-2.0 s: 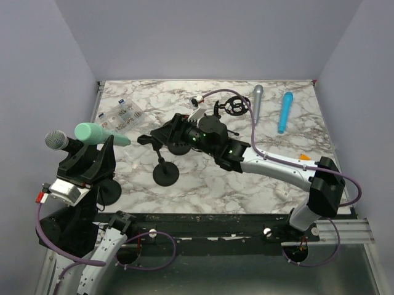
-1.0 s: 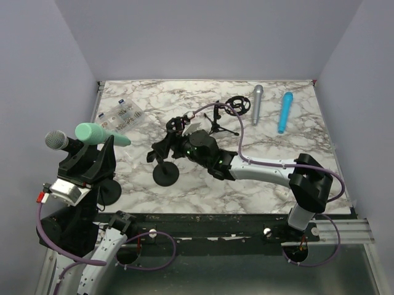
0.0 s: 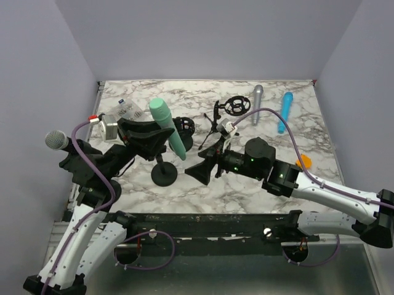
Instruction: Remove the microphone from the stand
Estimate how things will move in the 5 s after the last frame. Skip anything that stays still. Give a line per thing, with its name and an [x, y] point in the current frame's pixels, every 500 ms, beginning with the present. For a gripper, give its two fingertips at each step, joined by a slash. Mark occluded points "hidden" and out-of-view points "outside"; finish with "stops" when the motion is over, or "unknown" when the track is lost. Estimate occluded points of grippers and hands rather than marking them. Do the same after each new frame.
mint green microphone: [166, 127] [189, 134] [199, 136] [267, 122] [281, 121] [273, 102] [270, 104] [268, 107] stops
robot's left gripper: [168, 121]/[172, 126] [191, 130]/[192, 134] [189, 126]/[193, 145] [174, 119]/[186, 141] [175, 119]/[187, 140] [175, 119]/[187, 140] [176, 119]/[188, 139] [178, 118]/[190, 137] [181, 118]/[193, 136] [176, 118]/[190, 139] [143, 134]/[163, 150]
robot's right gripper: [185, 170]/[197, 155] [184, 170]/[188, 160] [193, 164]/[195, 159] [247, 140]/[253, 140] [270, 141]/[276, 143] [263, 116]/[268, 118] [263, 117]/[268, 119] [262, 120]/[267, 122] [260, 117]/[271, 121] [261, 129]/[273, 134] [251, 135]/[261, 137]

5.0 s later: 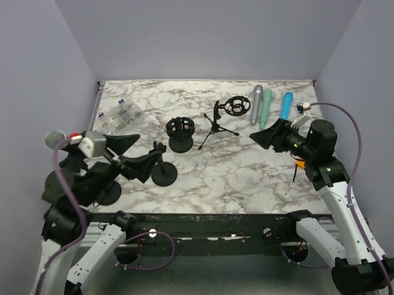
black microphone with silver mesh head: [73, 146] [73, 146] [73, 146] [73, 146] [75, 145] [93, 143] [111, 146] [127, 152] [130, 154] [128, 154] [132, 154]
black round-base stand with ring holder: [93, 178] [93, 178] [93, 178] [93, 178] [94, 177] [110, 171] [123, 172] [134, 177] [136, 178] stops
robot's left gripper: [141, 134]/[162, 150] [90, 160]/[116, 156] [62, 168]/[89, 154] [61, 150]/[82, 137] [68, 144]/[76, 139] [86, 142]/[95, 139] [110, 144]/[119, 144] [126, 150]/[134, 152] [123, 152]/[138, 157] [83, 165]/[108, 170] [78, 176]/[103, 176]
robot's right gripper: [251, 135]/[261, 136] [243, 121]/[250, 120] [203, 141]/[210, 138] [196, 144]/[204, 140] [194, 144]/[203, 140] [190, 143]/[200, 139] [181, 146]/[192, 141] [175, 152]/[187, 143] [145, 169]/[157, 149] [122, 159]/[137, 141] [123, 153]/[130, 145]

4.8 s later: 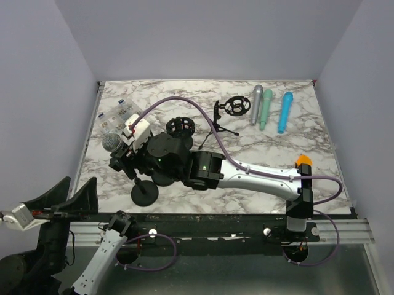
black microphone with silver mesh head: [127, 154] [139, 155] [171, 146] [183, 139] [194, 133] [194, 134] [194, 134] [192, 136] [191, 136] [194, 131] [200, 121]
black round-base stand with ring holder: [135, 178] [142, 179] [173, 175] [184, 168] [193, 162] [192, 162] [192, 162] [190, 165] [189, 166] [189, 164] [190, 162]
robot's left gripper: [69, 177]/[94, 178] [89, 173]/[113, 174] [131, 156]/[151, 170] [167, 138]/[182, 159] [178, 135]/[191, 158] [183, 137]/[191, 154] [184, 139]/[190, 152] [178, 138]/[188, 159] [176, 136]/[187, 157] [184, 146]/[185, 150] [184, 145]/[186, 151]
robot's right gripper: [116, 160]/[131, 143] [128, 155]/[135, 146] [167, 148]/[172, 138] [189, 137]/[192, 127] [188, 138]/[191, 129] [188, 139]/[191, 129] [188, 139]/[191, 129] [187, 141]/[190, 131] [187, 140]/[190, 131] [188, 139]/[191, 129] [187, 132]/[191, 122]

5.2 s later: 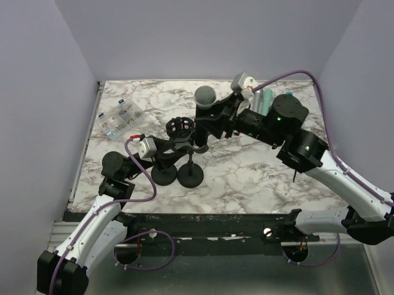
black microphone with silver mesh head: [203, 116] [285, 93] hidden [281, 112] [277, 109] [275, 111] stops
robot's left gripper: [184, 144]/[187, 151] [182, 144]/[186, 152] [179, 141]/[186, 155] [167, 135]/[181, 160] [147, 131]/[169, 153] [149, 130]/[170, 152] [152, 130]/[172, 152] [152, 130]/[173, 152] [151, 130]/[172, 151] [152, 129]/[173, 150] [159, 131]/[175, 143]
robot's right gripper: [197, 116]/[203, 107] [275, 89]/[286, 90] [283, 98]/[293, 100] [280, 104]/[288, 106] [277, 102]/[284, 104] [275, 105]/[282, 107] [275, 105]/[281, 107] [273, 105]/[280, 107] [270, 104]/[280, 106] [276, 99]/[288, 104] [230, 141]/[243, 144]

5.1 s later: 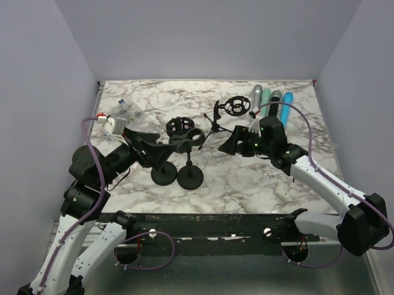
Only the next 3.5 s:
robot's left gripper: [160, 135]/[176, 145] [155, 138]/[173, 146] [147, 116]/[170, 126] [144, 123]/[168, 136] [137, 123]/[162, 136] stops
robot's right gripper: [220, 147]/[233, 149] [201, 152]/[210, 156] [191, 133]/[200, 142] [183, 136]/[194, 144] [184, 139]/[194, 146] [183, 150]/[196, 157] [185, 151]/[201, 156] [222, 128]/[243, 130]

